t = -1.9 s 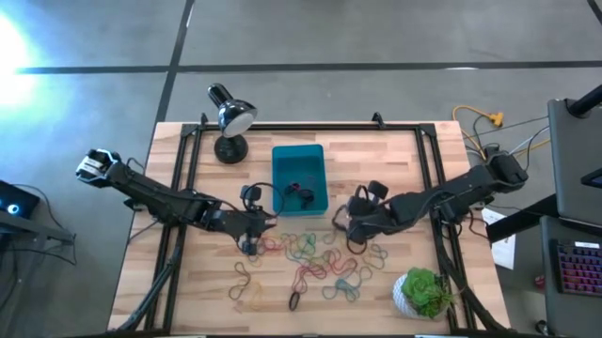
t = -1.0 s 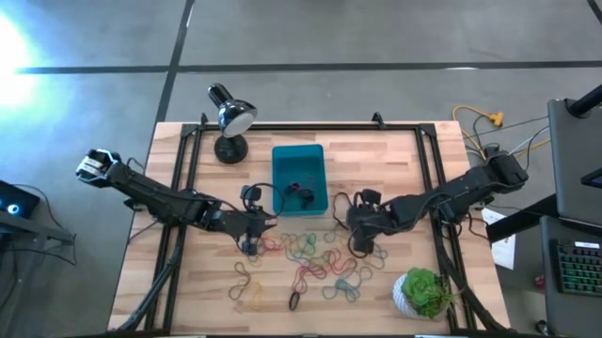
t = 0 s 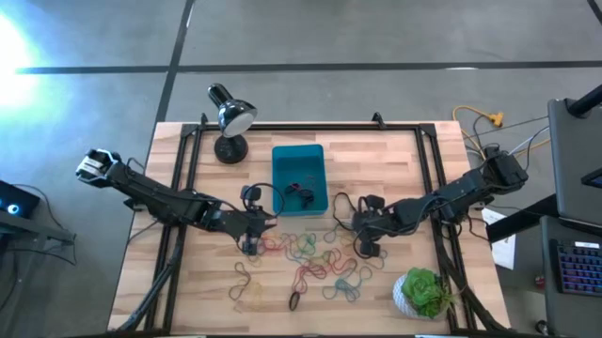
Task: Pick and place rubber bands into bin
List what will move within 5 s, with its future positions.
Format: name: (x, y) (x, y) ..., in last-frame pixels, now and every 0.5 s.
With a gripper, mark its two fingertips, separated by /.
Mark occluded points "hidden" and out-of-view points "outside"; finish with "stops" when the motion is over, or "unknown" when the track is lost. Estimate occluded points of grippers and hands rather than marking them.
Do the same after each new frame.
gray rubber band: (331, 235) (332, 234) (333, 233) (335, 230) (343, 213) (328, 197) (307, 194) stops
robot's right gripper: (358, 230)/(359, 225) (357, 231)/(358, 225) (357, 227)/(357, 225) (358, 223)/(358, 223) (345, 203)/(345, 203) (326, 182)/(326, 182) (316, 185)/(316, 185) (320, 196)/(320, 189) (341, 224)/(342, 215) (345, 226)/(346, 218) (345, 227)/(345, 219)

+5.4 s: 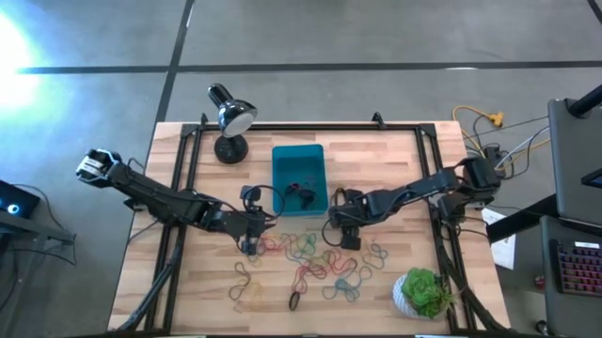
black rubber band: (341, 207) (341, 207) (337, 205) (327, 199) (318, 192) (301, 191) (298, 192) stops
beige rubber band: (256, 246) (256, 246) (256, 246) (256, 246) (256, 246) (256, 246) (256, 246) (256, 246) (258, 243) (266, 231) (278, 200)
robot's left gripper: (275, 217)/(275, 222) (276, 218)/(275, 223) (276, 218)/(276, 223) (270, 221)/(270, 225) (260, 233)/(259, 237) (259, 234)/(258, 238) (261, 238)/(260, 242) (260, 236)/(260, 237) (264, 235)/(264, 235) (274, 217)/(274, 217) (282, 188)/(282, 188)
robot's right gripper: (341, 227)/(342, 220) (345, 228)/(345, 222) (343, 225)/(343, 225) (335, 211)/(335, 211) (312, 189)/(312, 189) (299, 180)/(299, 180) (298, 181)/(298, 181) (298, 186)/(298, 180) (303, 197)/(302, 191) (321, 224)/(321, 220) (339, 250)/(339, 247)

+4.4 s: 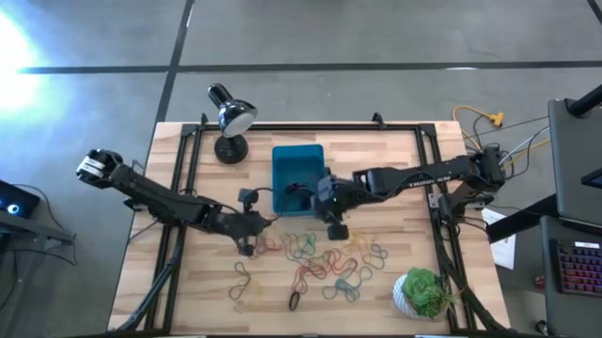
beige rubber band: (263, 237) (276, 206) (286, 182) (291, 185) stops
tan rubber band: (357, 243) hidden hidden hidden hidden hidden hidden (346, 237) (334, 217) (321, 194) (314, 180)
yellow rubber band: (350, 237) hidden hidden hidden (350, 237) (350, 237) (350, 237) (345, 234) (339, 227) (333, 221) (334, 223)
robot's left gripper: (271, 222)/(271, 222) (281, 194)/(281, 194) (288, 172)/(288, 172) (294, 172)/(294, 174) (294, 170)/(295, 177) (280, 176)/(281, 184) (268, 179)/(269, 187) (261, 193)/(261, 201) (255, 215)/(255, 222) (254, 233)/(253, 240) (254, 235)/(254, 242)
robot's right gripper: (317, 218)/(316, 213) (336, 247)/(335, 243) (348, 255)/(348, 251) (353, 245)/(354, 241) (359, 244)/(360, 236) (358, 243)/(359, 237) (358, 241)/(358, 241) (351, 232)/(351, 232) (336, 209)/(336, 209) (324, 178)/(324, 178) (325, 162)/(325, 162)

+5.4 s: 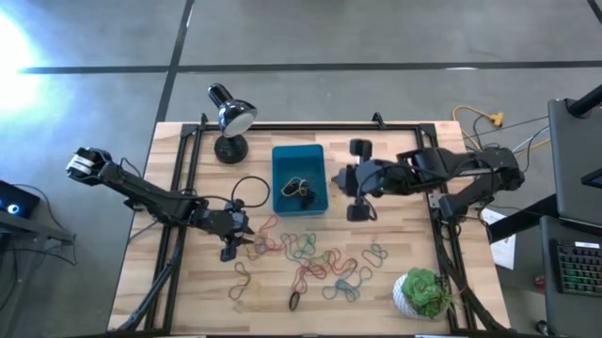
robot's right gripper: (333, 179)/(333, 179) (335, 235)/(335, 235) (358, 222)/(358, 222) (353, 228)/(353, 226) (340, 250)/(339, 242) (337, 255)/(335, 248) (334, 259)/(333, 253) (334, 259)/(333, 254) (335, 257)/(334, 255) (335, 252)/(335, 252) (338, 247)/(338, 247)

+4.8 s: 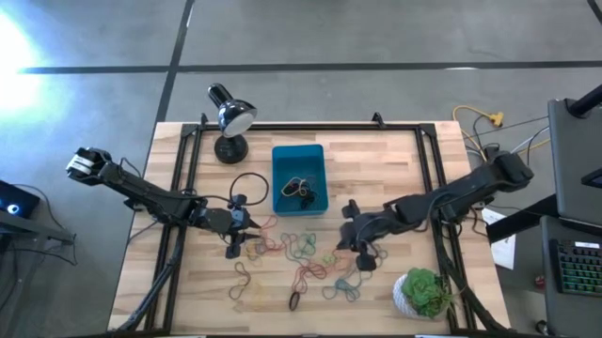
yellow rubber band: (334, 223) (334, 223) (334, 223) (334, 223) (334, 223) (334, 223) (335, 224) (324, 214) (314, 189) (311, 178) (311, 176)
robot's right gripper: (337, 248)/(337, 248) (337, 246)/(337, 246) (339, 247)/(339, 247) (347, 238)/(347, 238) (350, 236)/(350, 231) (352, 233)/(352, 233) (348, 227)/(348, 227) (332, 215)/(332, 215) (319, 183)/(319, 183) (315, 173)/(315, 173) (318, 171)/(318, 171)

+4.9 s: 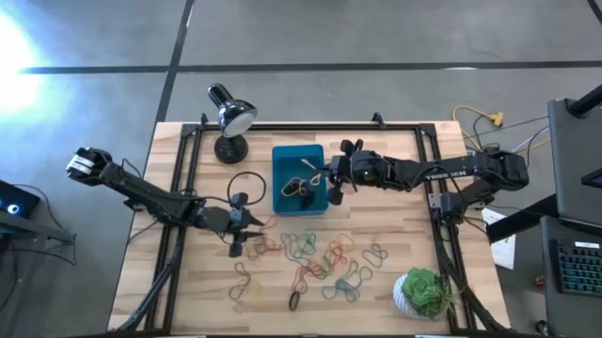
yellow rubber band: (311, 172) (309, 191) (309, 198) stops
pink rubber band: (264, 233) (264, 233) (264, 233) (264, 233) (264, 233) (264, 233) (266, 233) (269, 234) (273, 254) (269, 274) (264, 266)
robot's left gripper: (264, 226)/(264, 233) (267, 224)/(267, 231) (267, 229)/(266, 237) (260, 230)/(259, 237) (262, 223)/(262, 230) (258, 230)/(258, 236) (257, 234)/(257, 234) (263, 230)/(263, 230) (271, 238)/(271, 238) (267, 246)/(267, 246) (276, 240)/(276, 240)
robot's right gripper: (316, 169)/(316, 169) (317, 173)/(318, 170) (314, 194)/(314, 188) (320, 229)/(318, 222) (322, 242)/(320, 235) stops

